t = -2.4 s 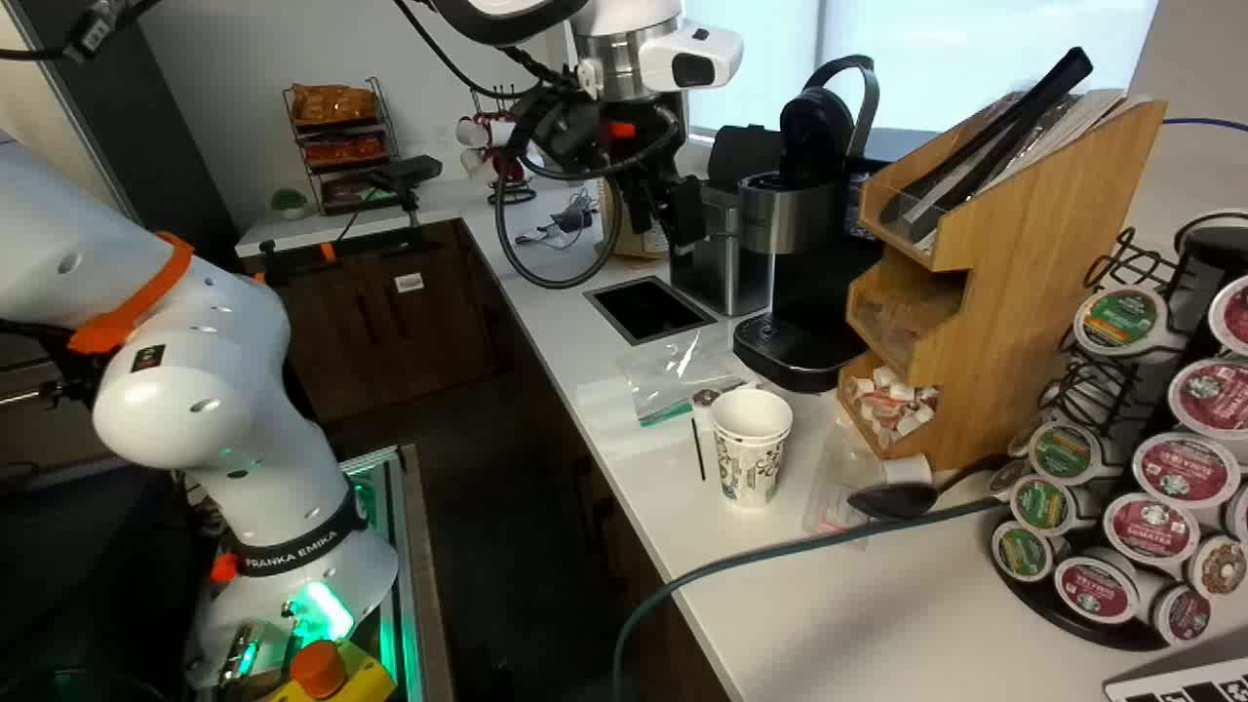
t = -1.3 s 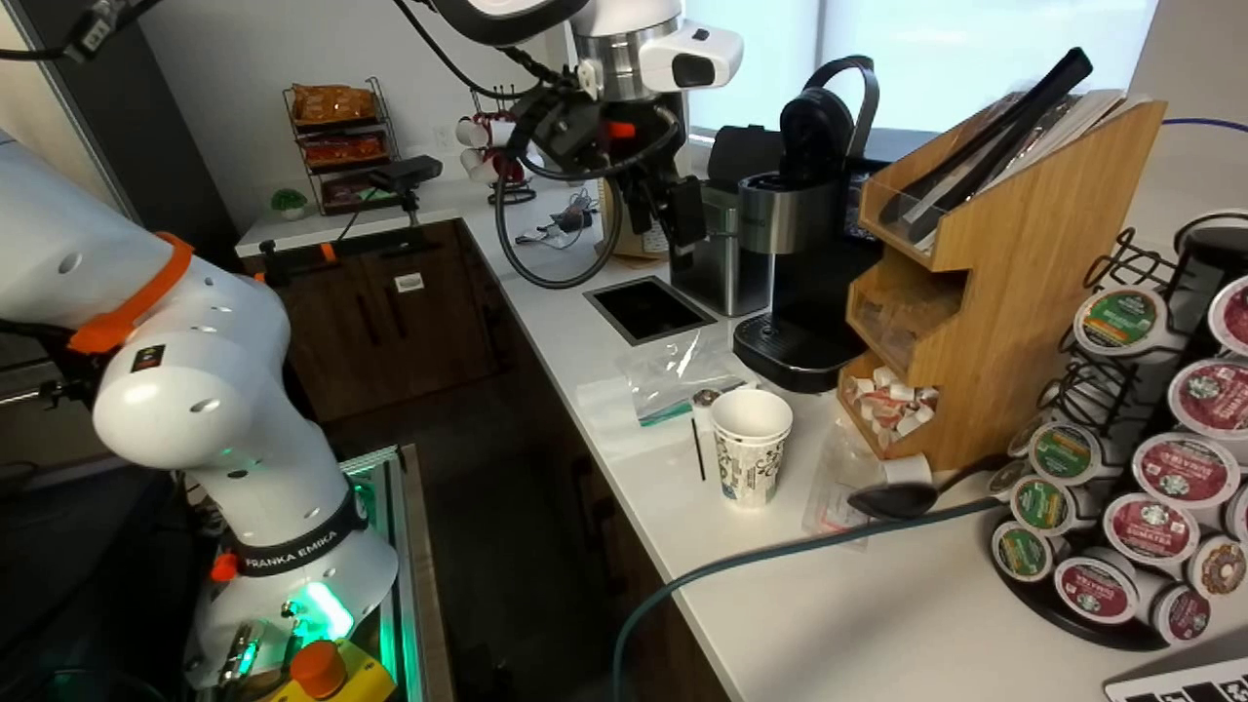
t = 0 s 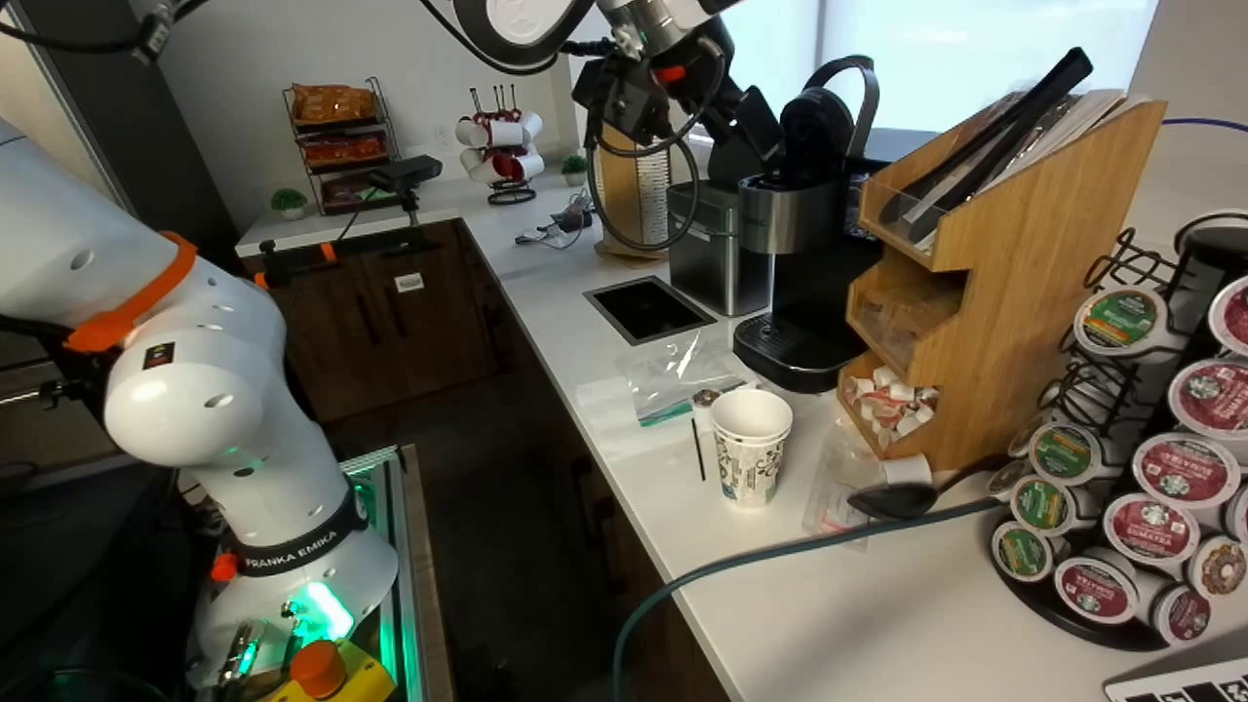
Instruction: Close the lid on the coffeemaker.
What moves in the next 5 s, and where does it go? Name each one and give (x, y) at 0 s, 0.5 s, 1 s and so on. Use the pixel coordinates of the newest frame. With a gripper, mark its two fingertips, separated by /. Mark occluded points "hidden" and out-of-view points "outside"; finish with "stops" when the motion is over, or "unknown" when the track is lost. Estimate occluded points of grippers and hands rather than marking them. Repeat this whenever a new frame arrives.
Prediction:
gripper: (773, 169)/(727, 145) (820, 49)/(765, 43) (894, 8)/outside (897, 45)/(850, 28) (892, 77)/(847, 63) (875, 77)/(830, 65) (880, 96)/(836, 83) (878, 100)/(835, 91) (852, 111)/(813, 100) (827, 126)/(796, 112) (817, 134)/(792, 115)

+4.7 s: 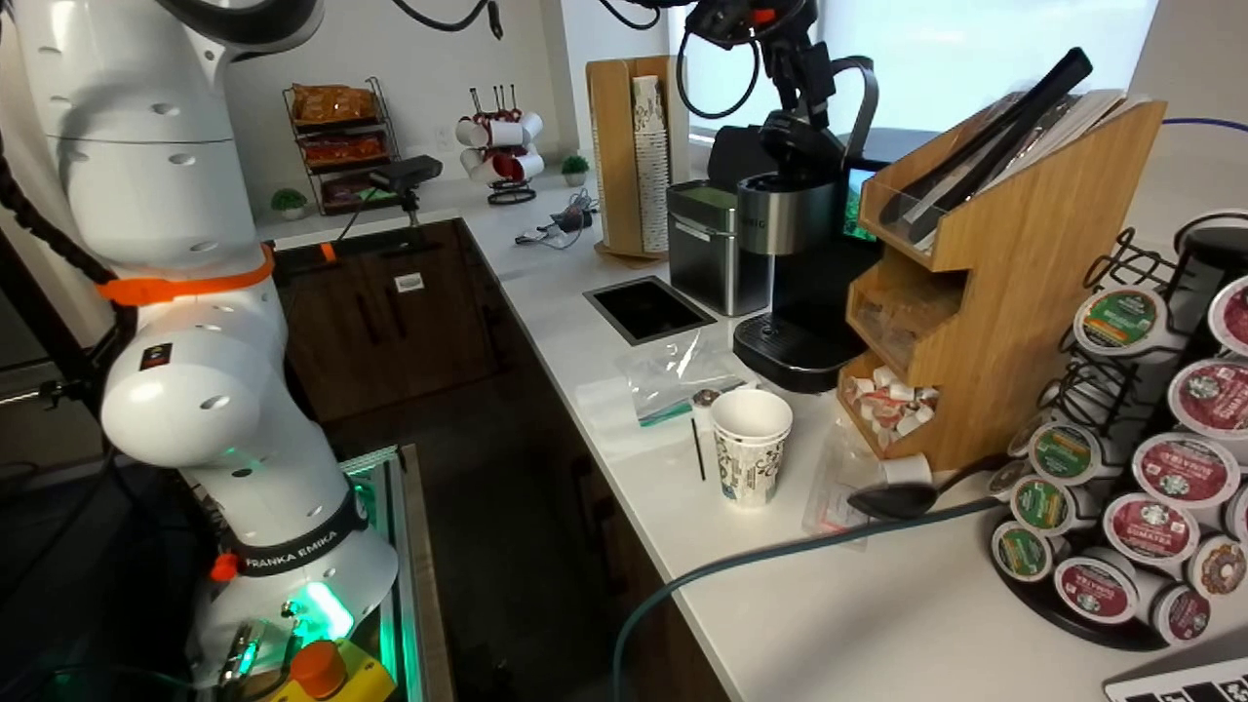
gripper: (823, 129)/(794, 113) (813, 136)/(790, 116) (807, 140)/(789, 115) (854, 81)/(820, 60) (913, 49)/(872, 35) (925, 49)/(883, 39) (921, 67)/(880, 57) (914, 65)/(874, 55) (882, 76)/(846, 59) (799, 96)/(776, 71) (803, 80)/(779, 55)

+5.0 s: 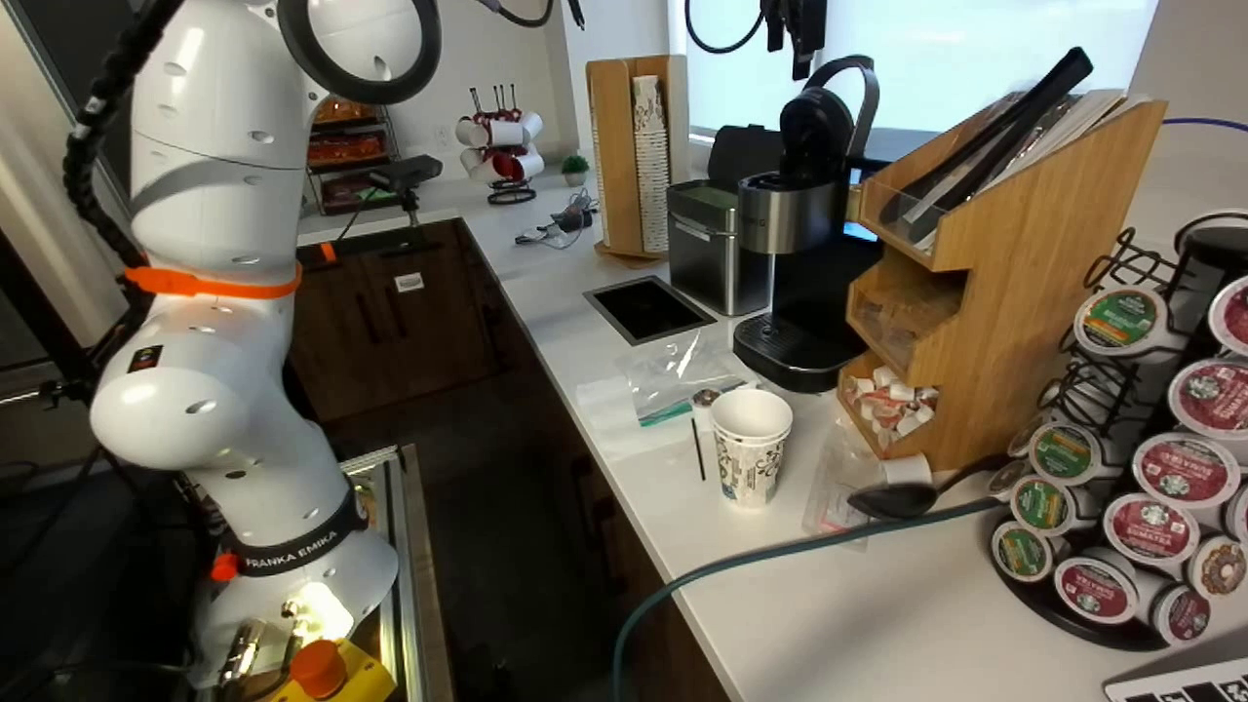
black coffeemaker lid with silver handle: (827, 115) (827, 115) (827, 115) (827, 115) (827, 115) (827, 115) (825, 114) (813, 117) (800, 131) (795, 148) (794, 154)
gripper: (803, 80)/(779, 55) (846, 81)/(800, 70) (863, 21)/(806, 28) (876, 33)/(819, 39) (897, 45)/(840, 50) (895, 61)/(840, 62) (883, 73)/(834, 65) (852, 71)/(809, 54) (790, 83)/(760, 56) (760, 114)/(747, 82) (719, 124)/(721, 93)

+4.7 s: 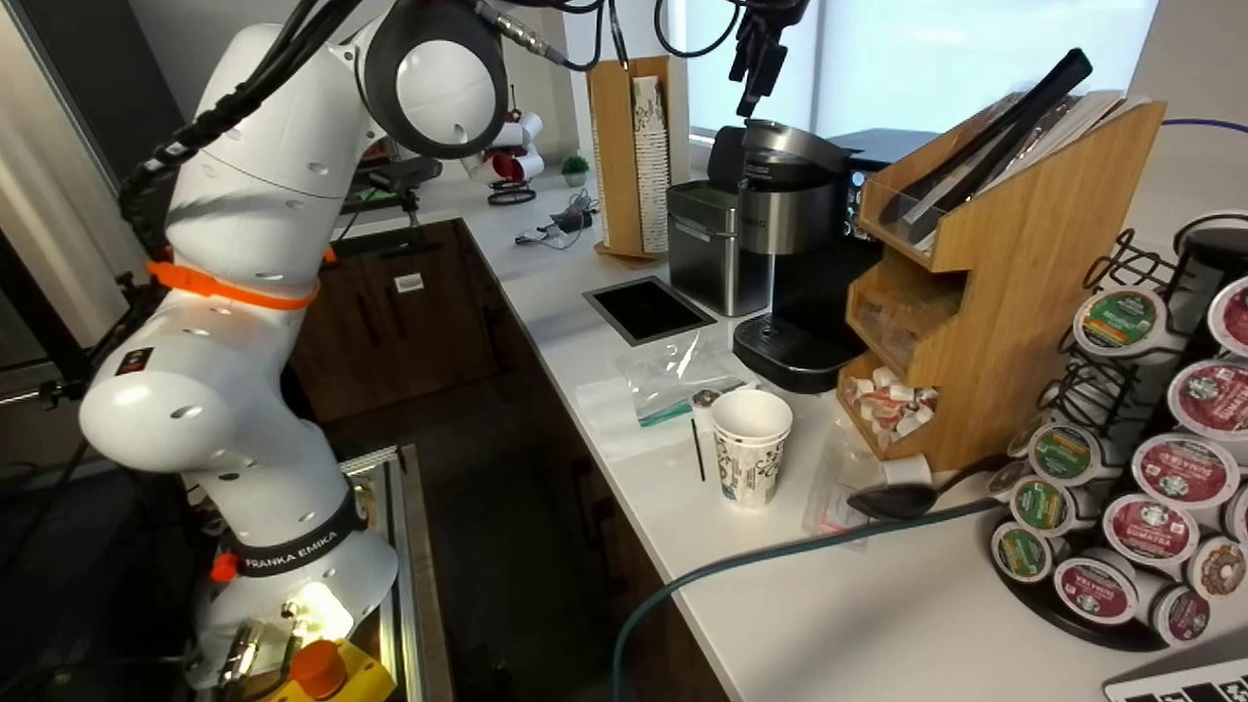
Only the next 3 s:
gripper: (744, 117)/(737, 85) (720, 125)/(724, 93) (729, 92)/(714, 55) (723, 87)/(695, 54) (750, 116)/(713, 92) (759, 114)/(716, 94) (765, 123)/(721, 103)

